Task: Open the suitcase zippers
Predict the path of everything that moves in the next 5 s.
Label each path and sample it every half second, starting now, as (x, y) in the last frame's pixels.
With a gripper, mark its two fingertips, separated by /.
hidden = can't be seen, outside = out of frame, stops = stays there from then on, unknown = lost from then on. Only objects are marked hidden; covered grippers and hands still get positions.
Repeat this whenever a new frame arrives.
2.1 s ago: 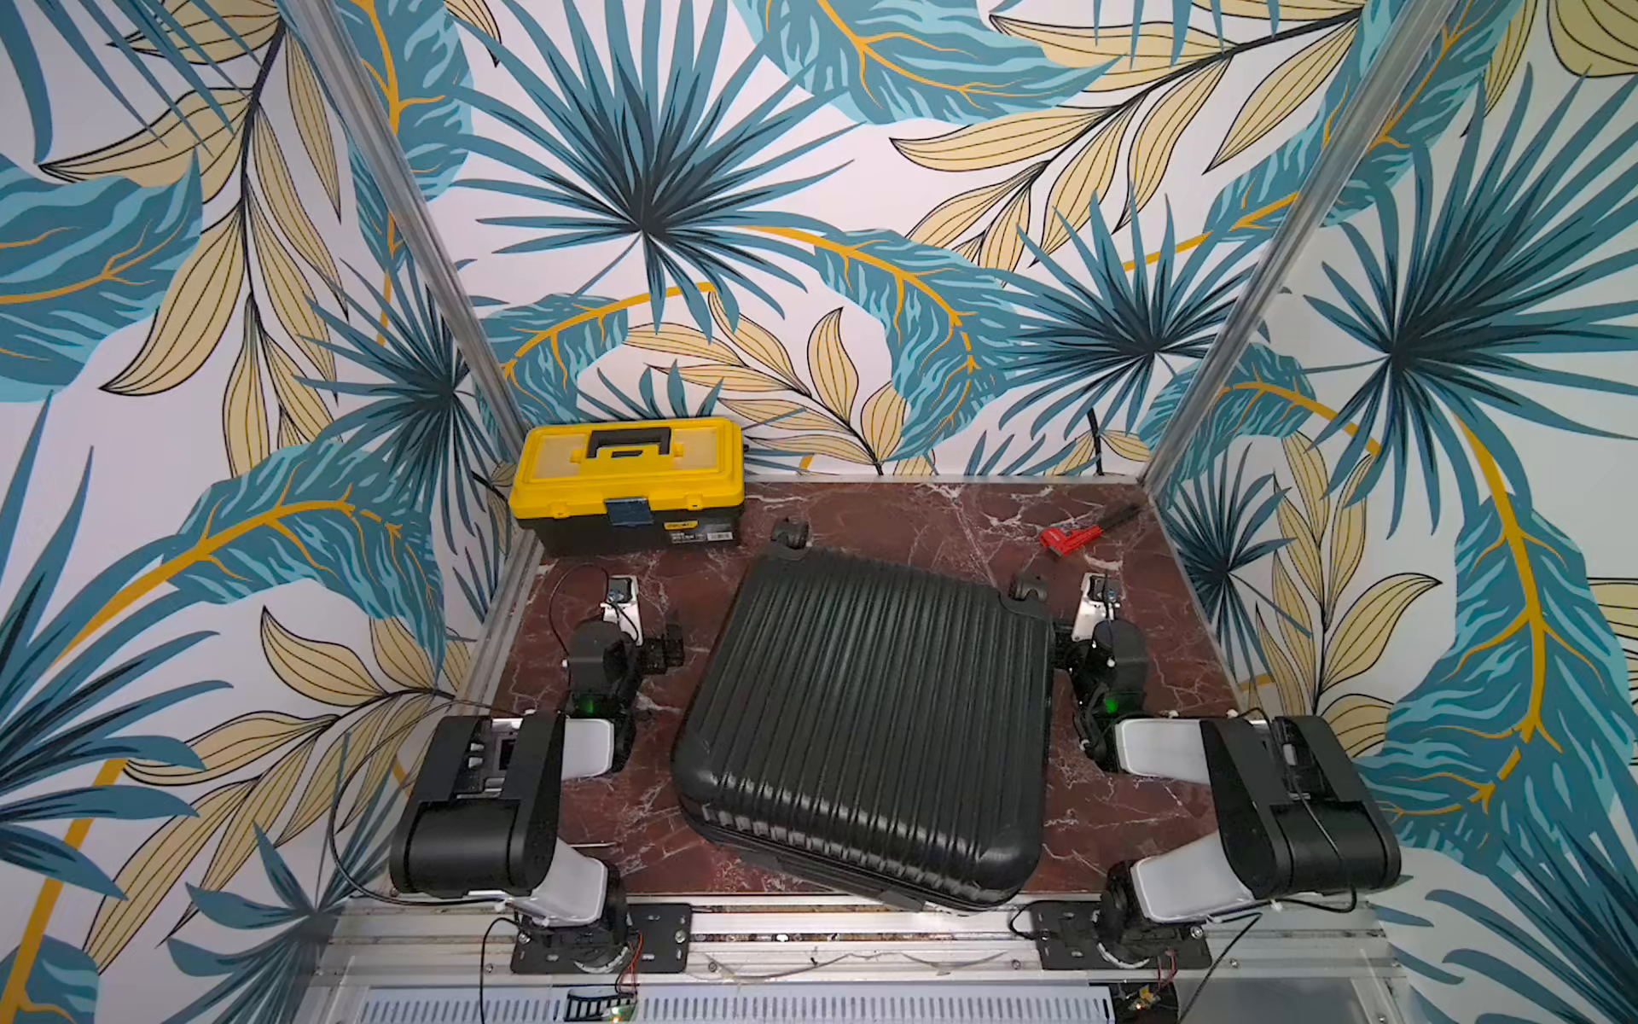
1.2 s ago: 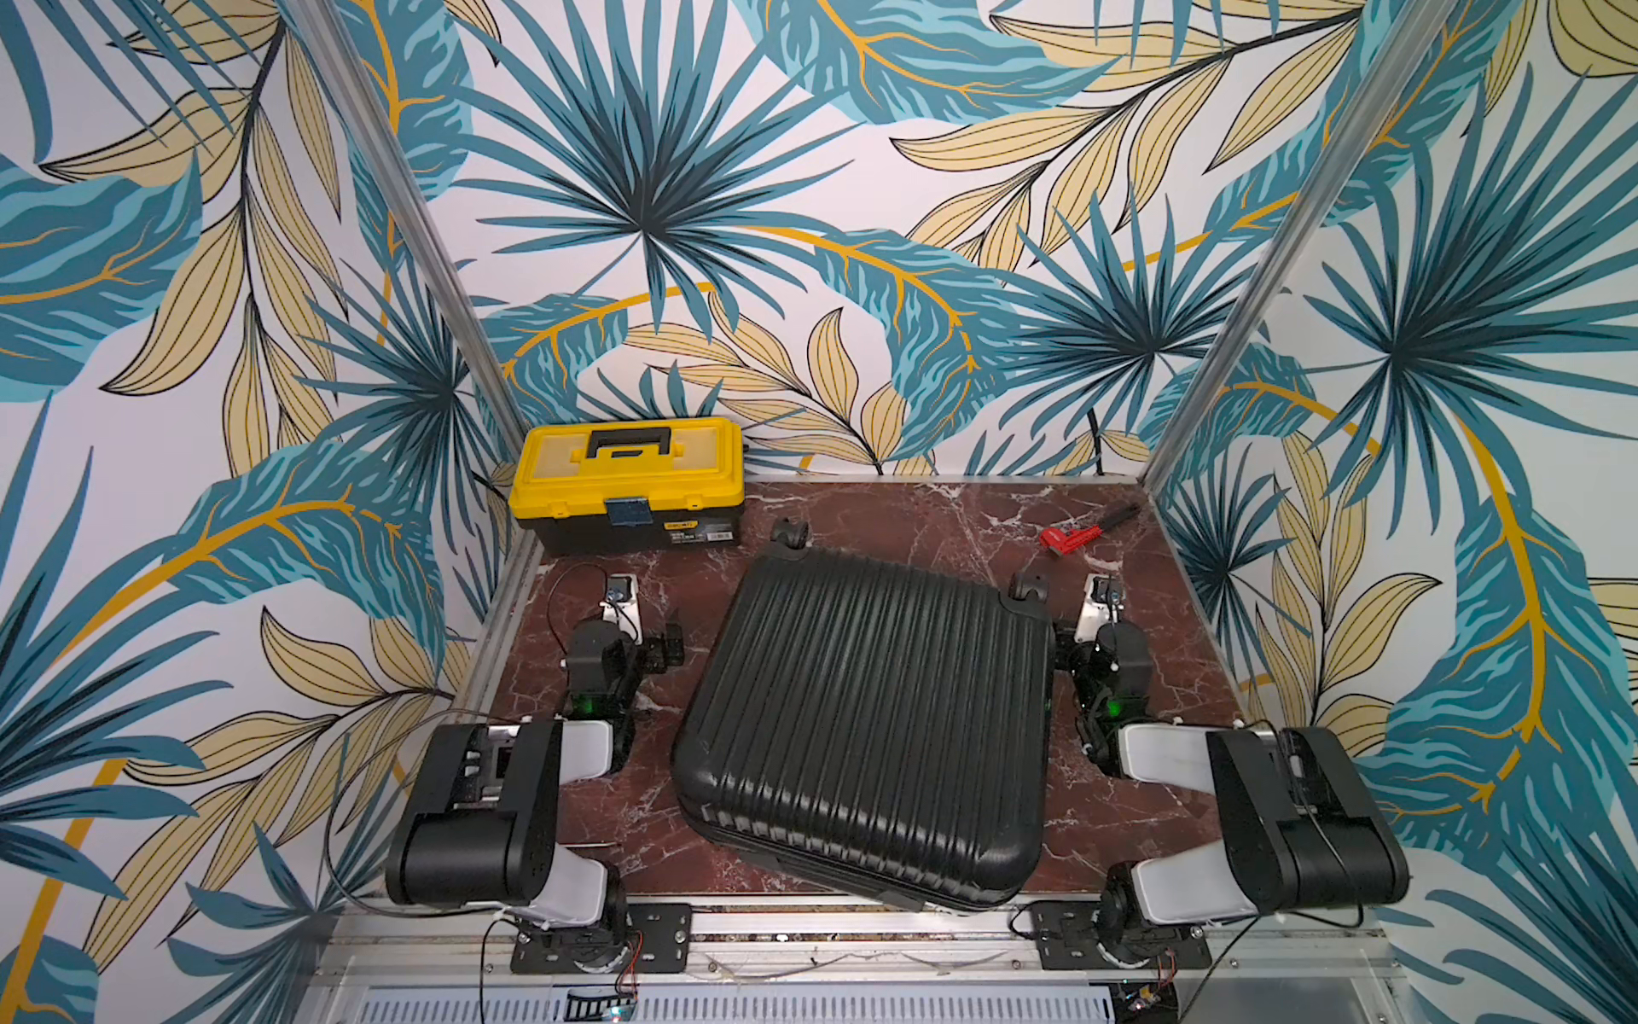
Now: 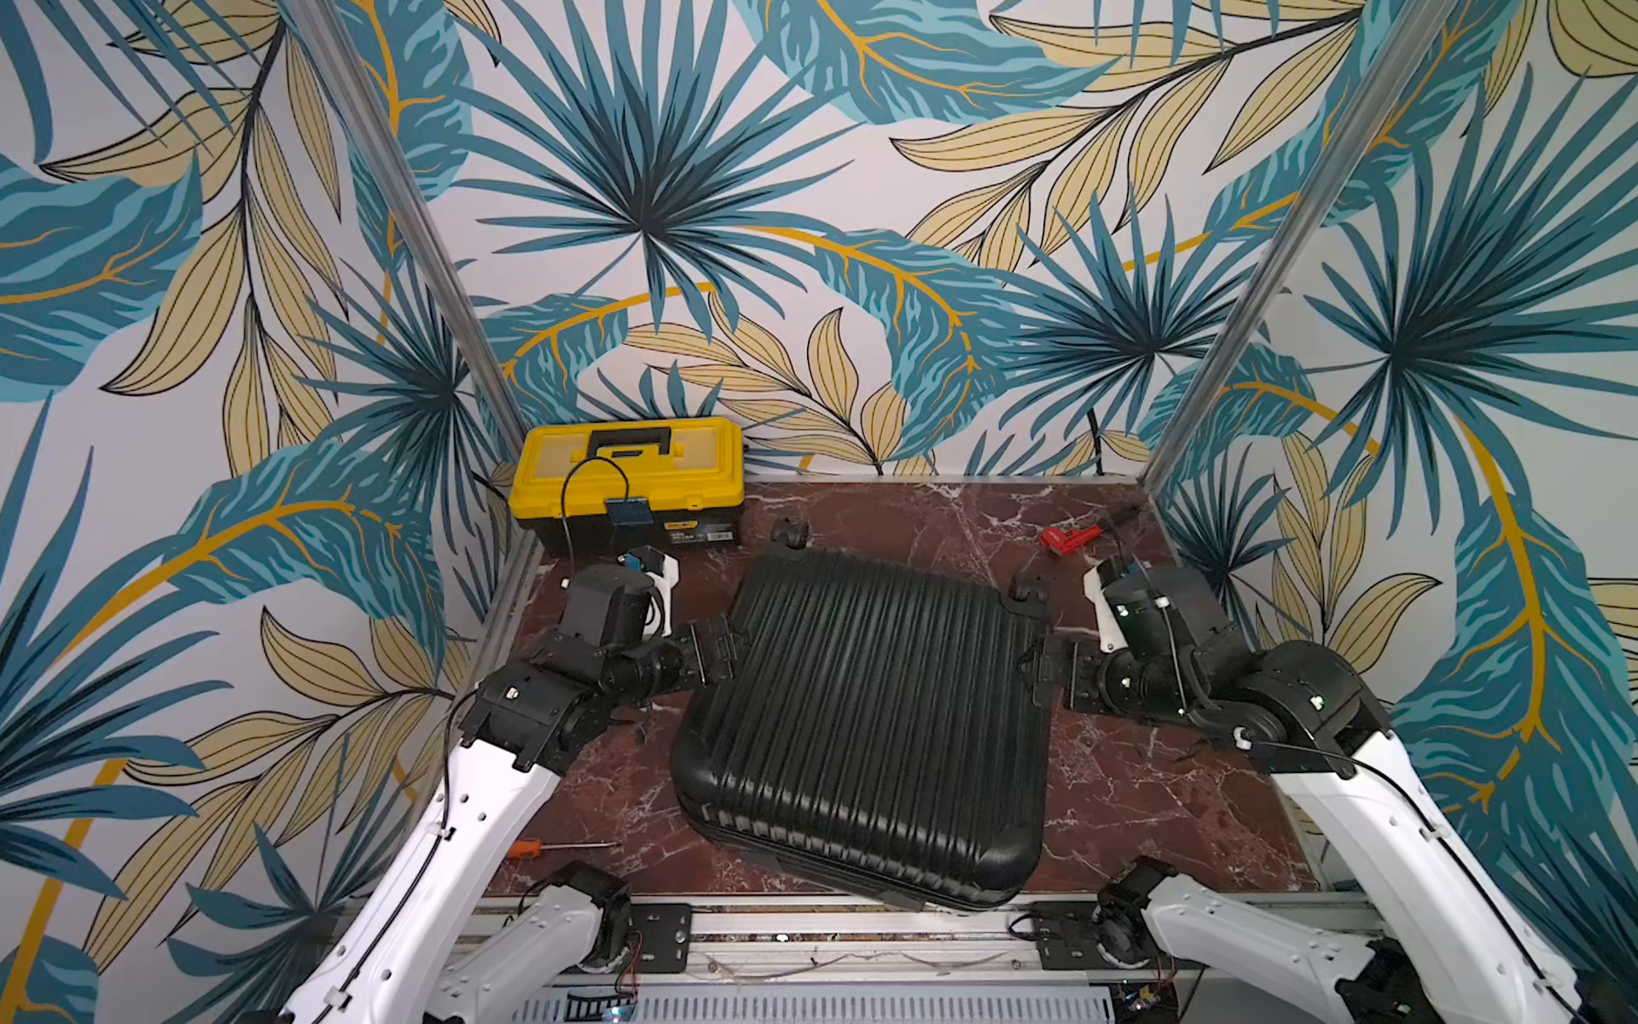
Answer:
black ribbed suitcase: (865, 722) (878, 719) (919, 701) (921, 699) (910, 686) (891, 666) (896, 640) (896, 640) (898, 631) (929, 617) (939, 614)
left gripper: (747, 640)/(747, 658) (780, 686)/(776, 701) (827, 760)/(819, 776) (839, 628)/(837, 645) (849, 546)/(846, 562) (839, 548)/(837, 563) (916, 640)/(911, 655) (809, 566)/(809, 581) (826, 583)/(824, 598) (884, 660)/(880, 675) (886, 691)/(885, 706)
right gripper: (1021, 660)/(1021, 678) (981, 678)/(982, 695) (970, 573)/(975, 589) (998, 622)/(999, 640) (1031, 688)/(1035, 705) (1031, 671)/(1037, 686) (1031, 589)/(1034, 604) (1049, 684)/(1052, 699) (1041, 645)/(1043, 660) (1043, 558)/(1046, 573) (1012, 605)/(1012, 623)

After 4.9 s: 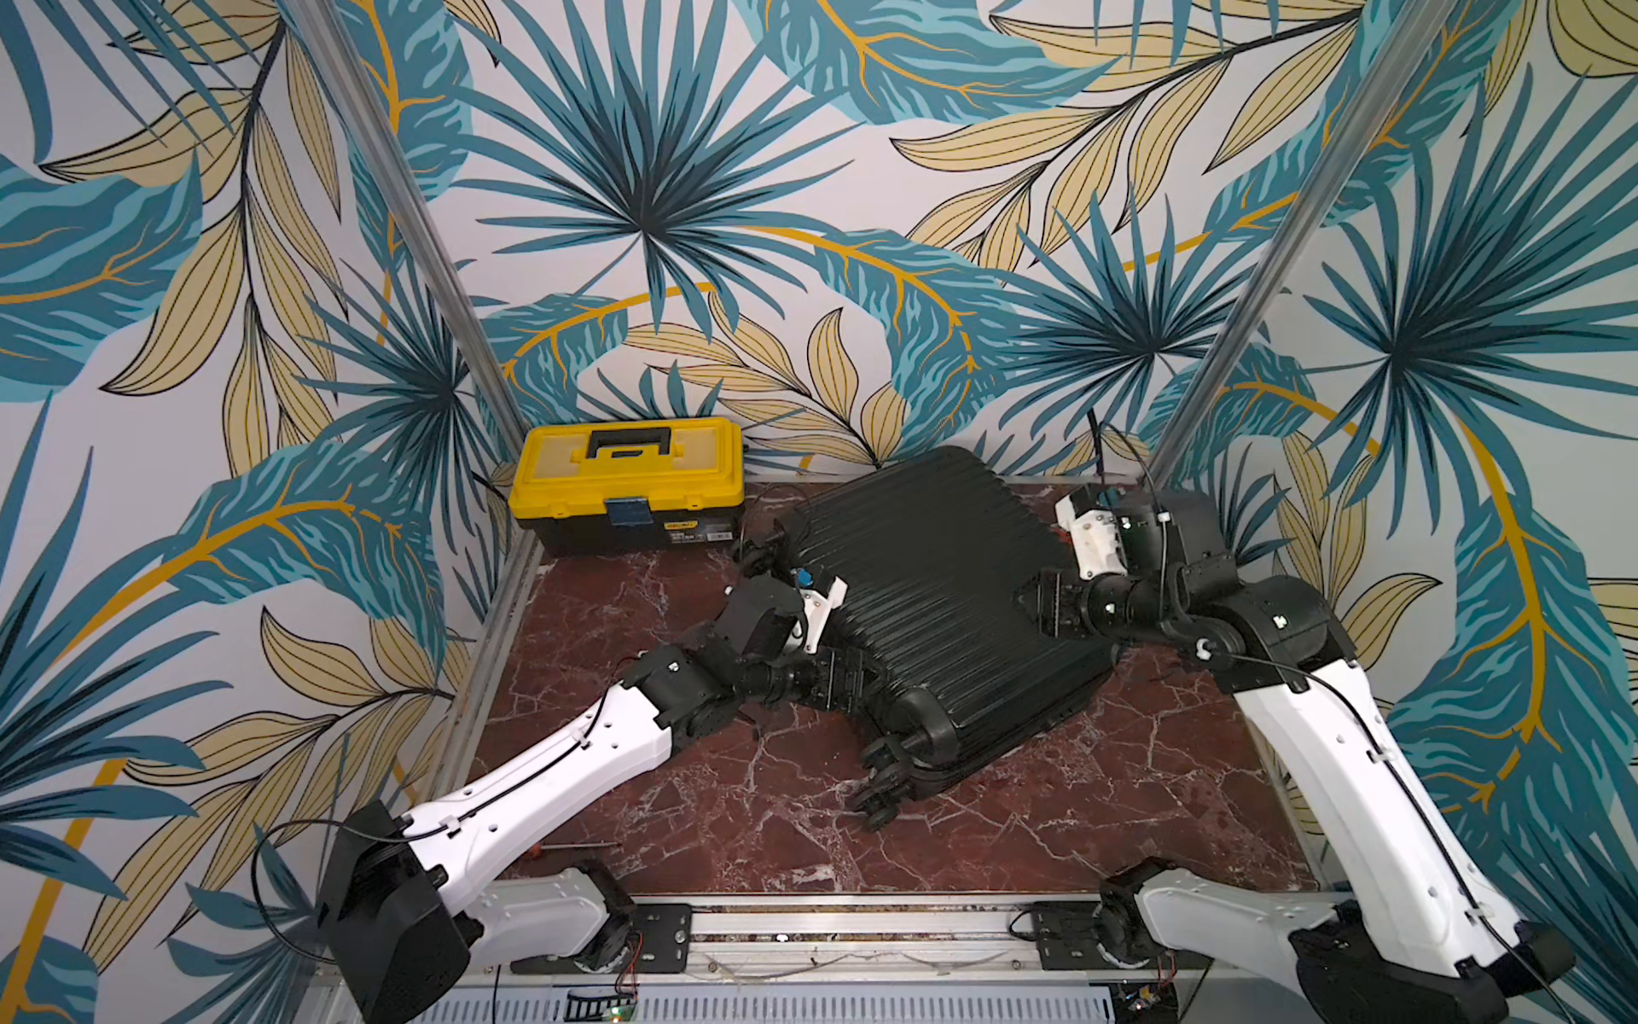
left gripper: (883, 676)/(880, 691) (898, 751)/(902, 764) (905, 778)/(913, 787) (911, 769)/(918, 777) (923, 760)/(928, 767) (925, 755)/(930, 763) (909, 757)/(914, 765) (883, 763)/(888, 771) stops
right gripper: (1014, 594)/(1014, 612) (1006, 651)/(1006, 669) (1002, 672)/(1002, 690) (1005, 670)/(1005, 688) (1003, 685)/(1004, 702) (977, 717)/(982, 734) (925, 736)/(933, 752) (864, 728)/(872, 743) (874, 713)/(879, 731) (1032, 557)/(1032, 575) (1040, 535)/(1040, 554)

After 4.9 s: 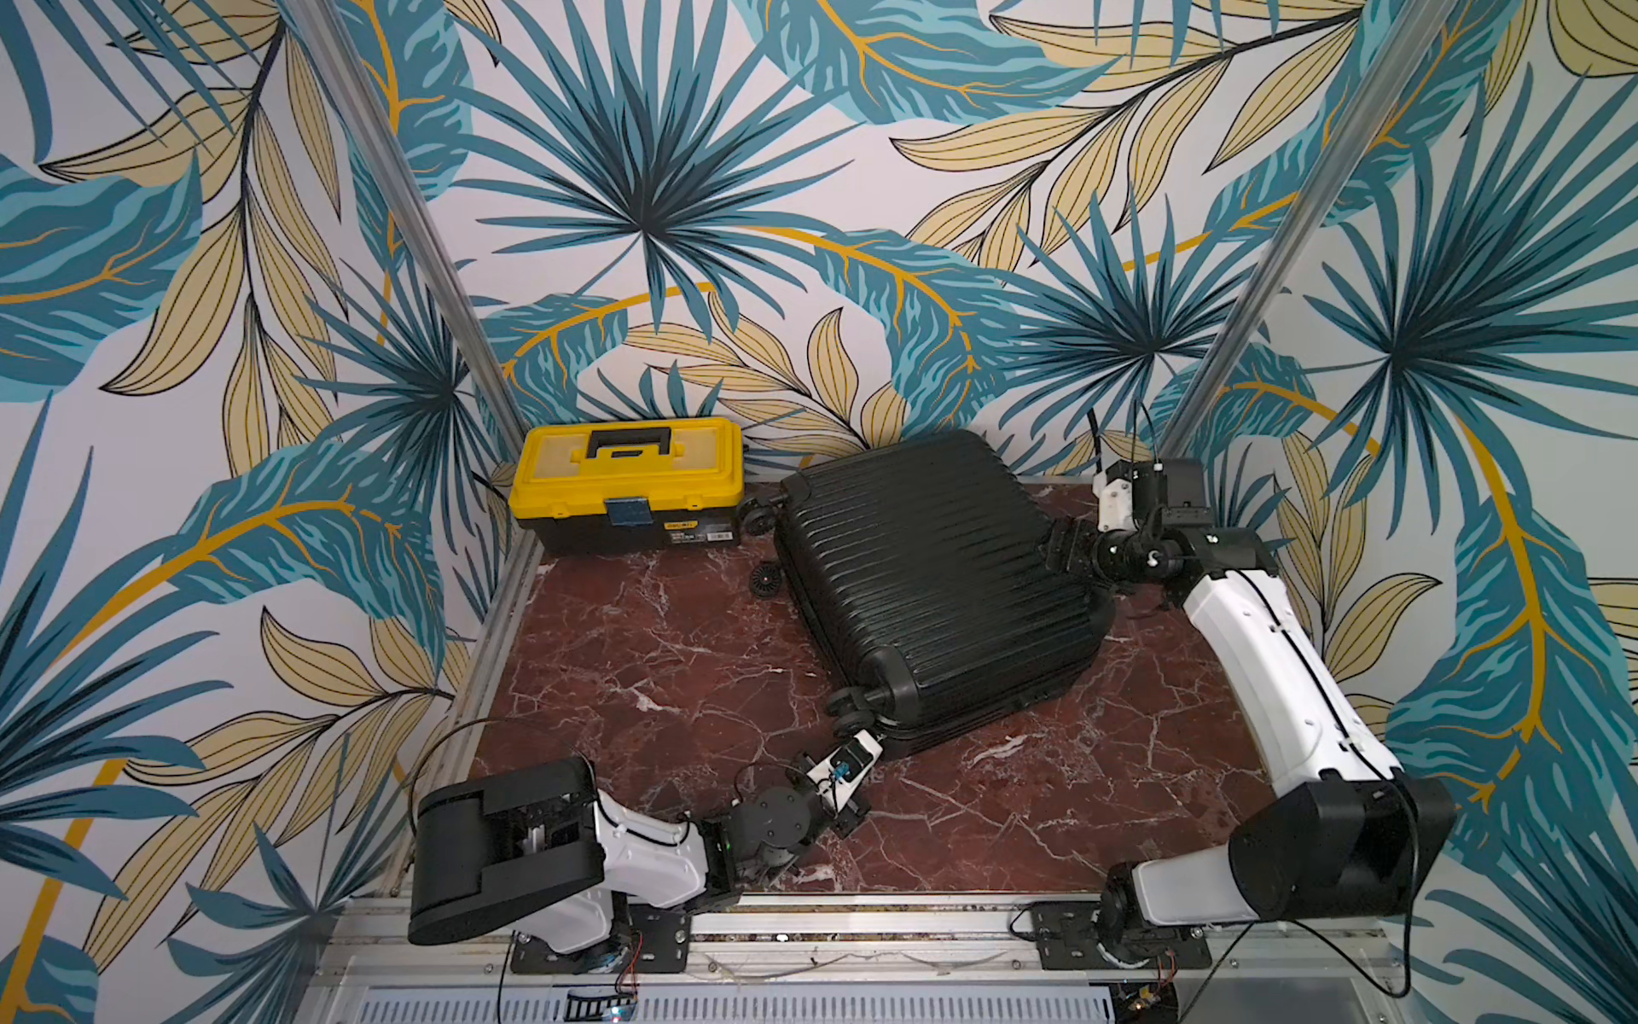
black ribbed suitcase: (934, 589) (930, 589) (916, 592) (909, 591) (909, 584) stops
left gripper: (880, 755)/(886, 763) (871, 753)/(876, 761) (848, 754)/(855, 762) (865, 756)/(874, 767) (926, 757)/(937, 777) (946, 765)/(972, 803) (907, 755)/(936, 786) (905, 723)/(927, 756) (912, 716)/(931, 749) stops
right gripper: (1039, 535)/(1039, 553) (1043, 537)/(1043, 559) (1035, 570)/(1033, 589) (1023, 613)/(1020, 629) (1014, 658)/(1012, 671) (1016, 703)/(1014, 714) (1002, 726)/(1000, 736) (962, 730)/(959, 740) (949, 732)/(945, 740) (956, 730)/(951, 738) (941, 742)/(935, 750)

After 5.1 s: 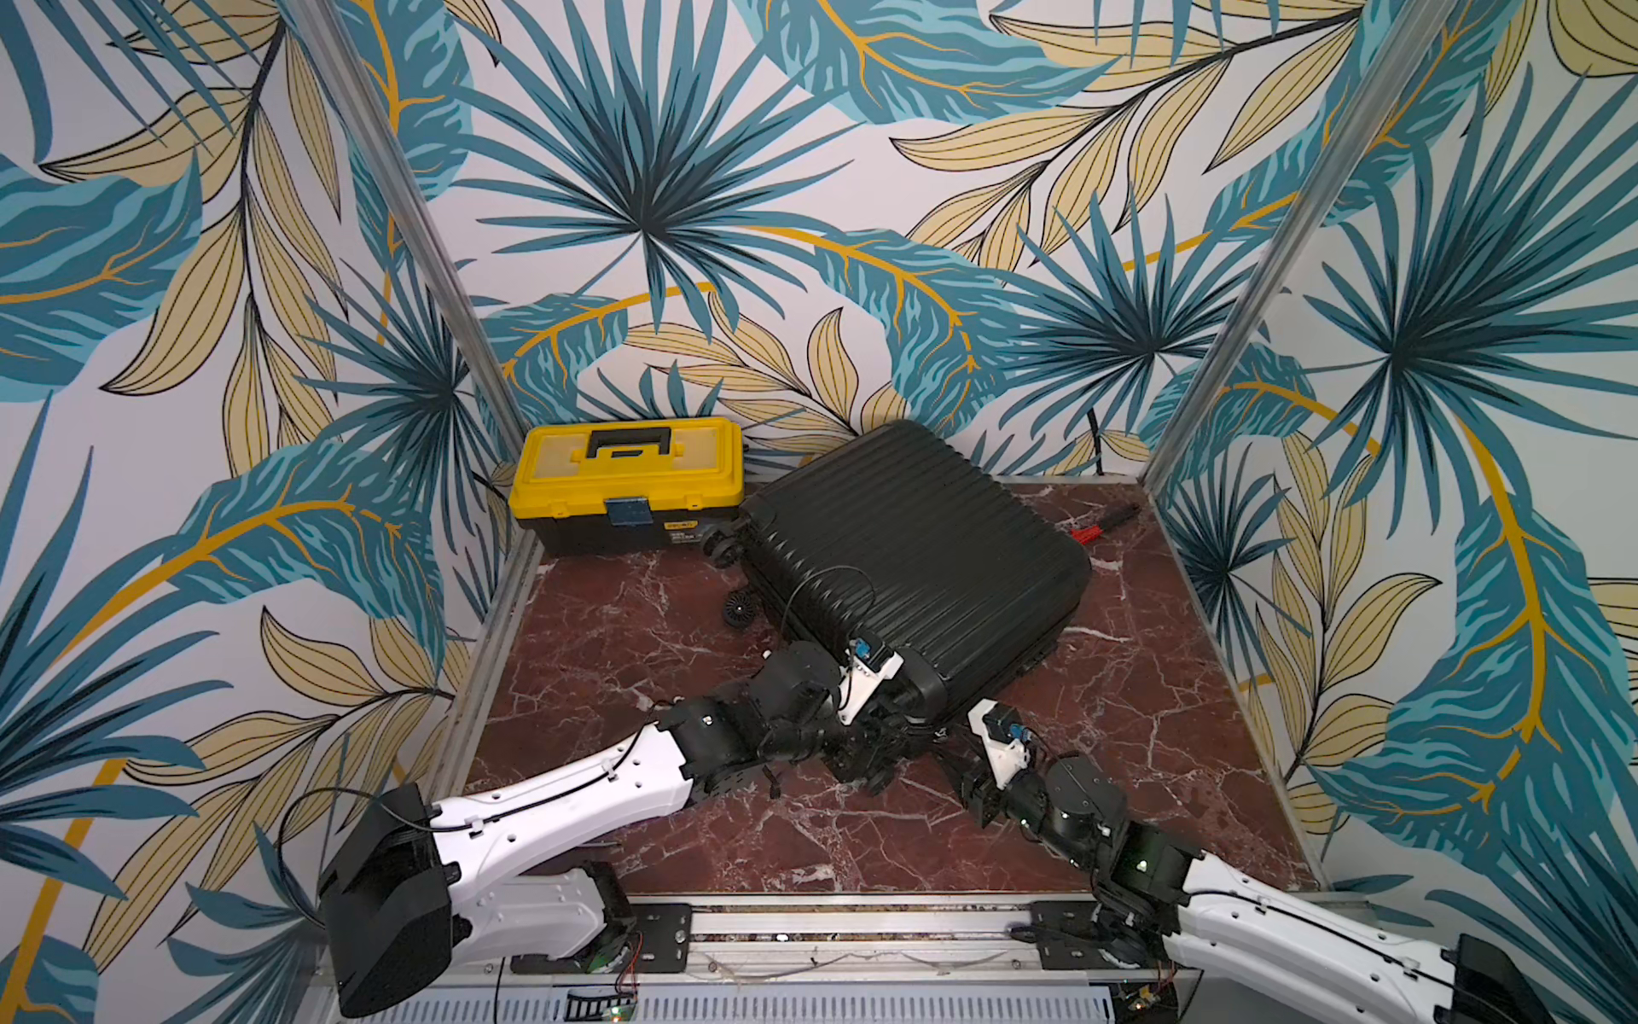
black ribbed suitcase: (904, 576) (901, 571) (901, 571) (892, 582) (873, 594) (861, 604) (867, 613) (879, 616) (879, 599) (864, 597) (863, 596)
left gripper: (906, 709)/(926, 742) (893, 701)/(914, 735) (891, 701)/(912, 735) (860, 715)/(880, 748) (831, 731)/(851, 764) (797, 720)/(817, 758) (754, 637)/(770, 681) (752, 520)/(761, 554) (819, 466)/(821, 505) (917, 504)/(908, 555) (962, 601)/(942, 652)
right gripper: (937, 745)/(932, 753) (926, 730)/(921, 737) (929, 725)/(924, 733) (949, 716)/(944, 723) (996, 681)/(991, 689) (1029, 659)/(1024, 667) (1035, 676)/(1030, 683) (1030, 707)/(1024, 715) (997, 739)/(992, 746) (974, 745)/(969, 752) (982, 745)/(977, 753)

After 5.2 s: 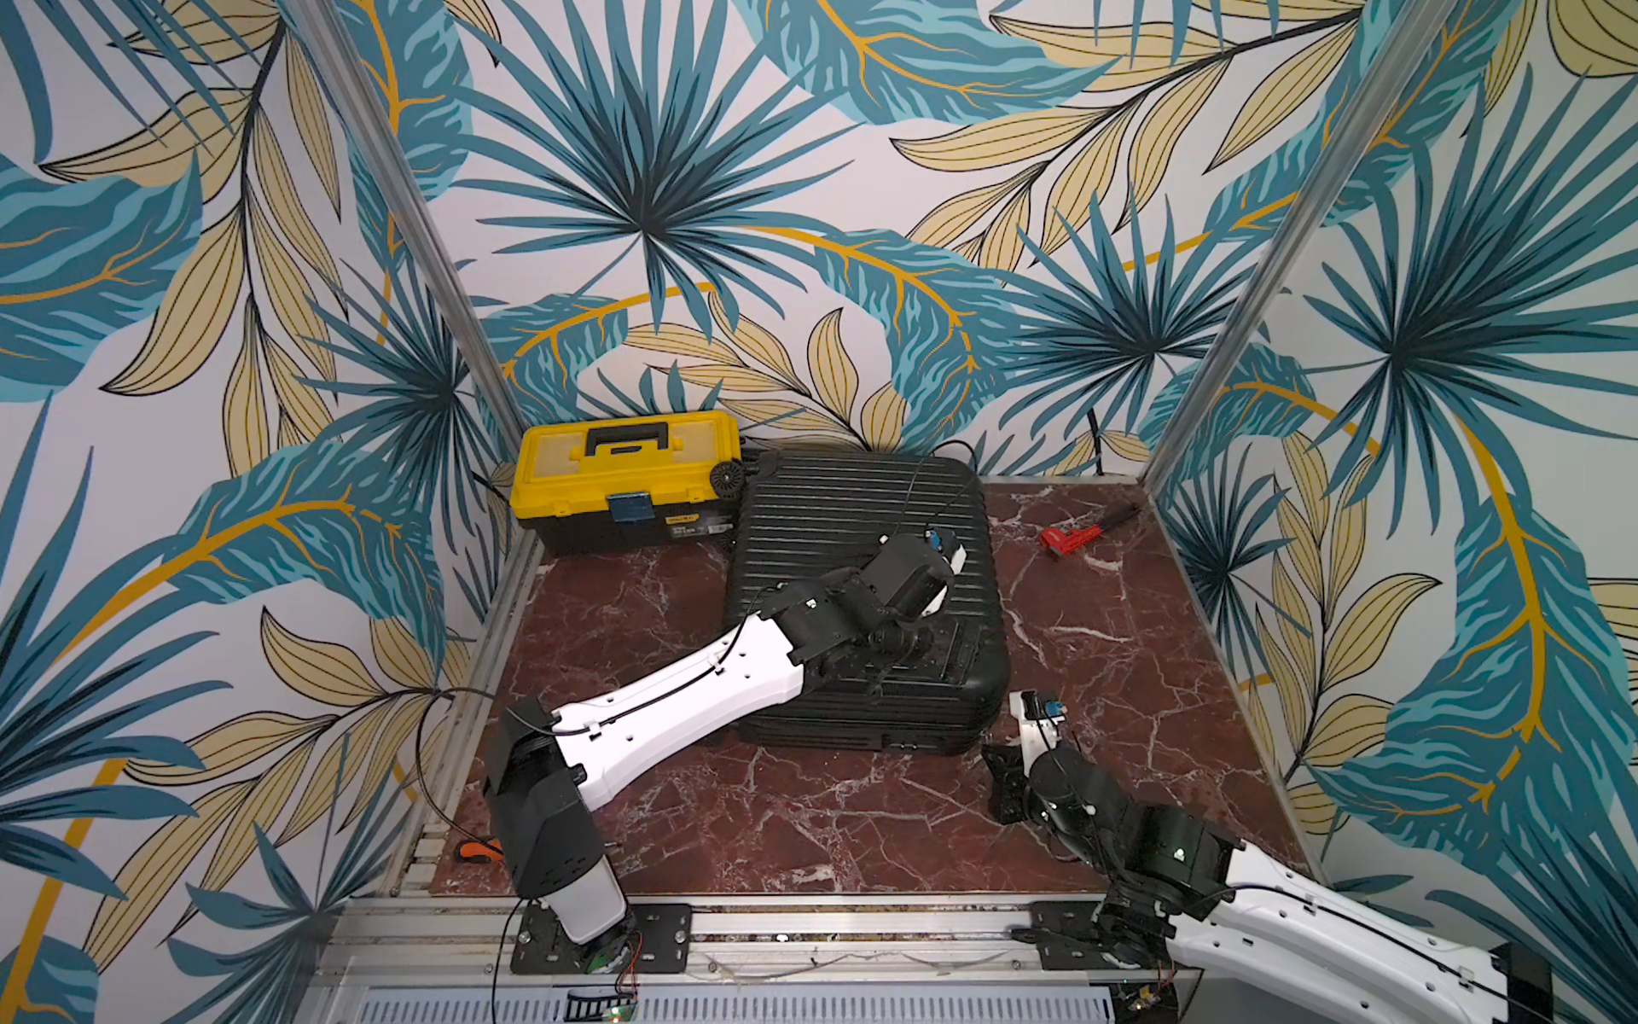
left gripper: (975, 635)/(952, 686) (978, 637)/(955, 689) (849, 648)/(841, 699) (758, 668)/(741, 729) (737, 666)/(716, 730) (731, 658)/(721, 712) (722, 660)/(715, 703) (712, 662)/(707, 698) (707, 660)/(702, 695) (700, 656)/(694, 692) (692, 629)/(682, 662)
right gripper: (985, 745)/(980, 753) (1006, 735)/(1001, 742) (1008, 730)/(1002, 738) (1004, 730)/(999, 737) (1003, 730)/(998, 737) (1005, 730)/(1000, 737) (1005, 721)/(999, 728) (1000, 701)/(995, 709) (988, 670)/(984, 677) (974, 647)/(971, 655) (961, 704)/(957, 712)

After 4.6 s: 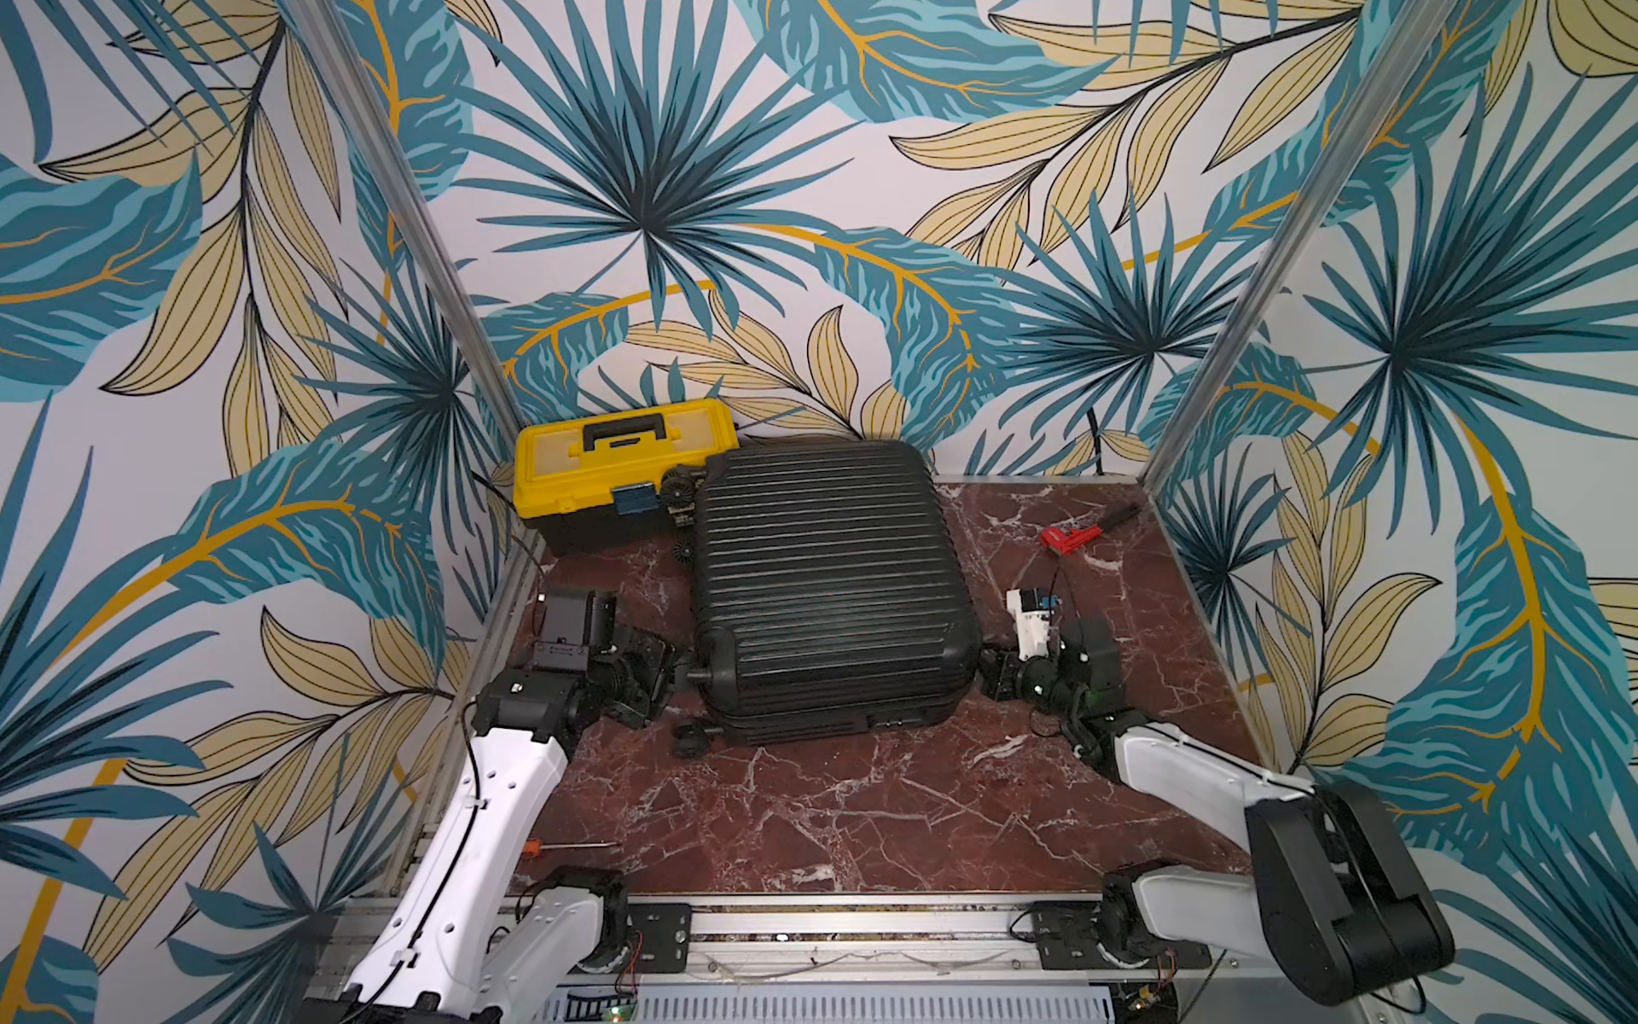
black ribbed suitcase: (829, 591) (837, 617) (846, 621) (846, 604) (845, 591) (850, 576) (855, 576) (853, 605) stops
left gripper: (696, 655)/(691, 691) (691, 619)/(678, 651) (701, 583)/(684, 614) (708, 574)/(690, 605) (712, 571)/(694, 602) (719, 567)/(701, 598) (723, 566)/(705, 596) (757, 548)/(745, 593) (915, 654)/(908, 710) (1002, 753)/(1002, 797) (991, 768)/(997, 804)
right gripper: (973, 650)/(970, 658) (956, 723)/(952, 731) (941, 744)/(936, 752) (952, 705)/(947, 713) (967, 663)/(962, 671) (979, 621)/(976, 629) (985, 620)/(983, 627) (969, 681)/(965, 688) (955, 708)/(950, 715) stops

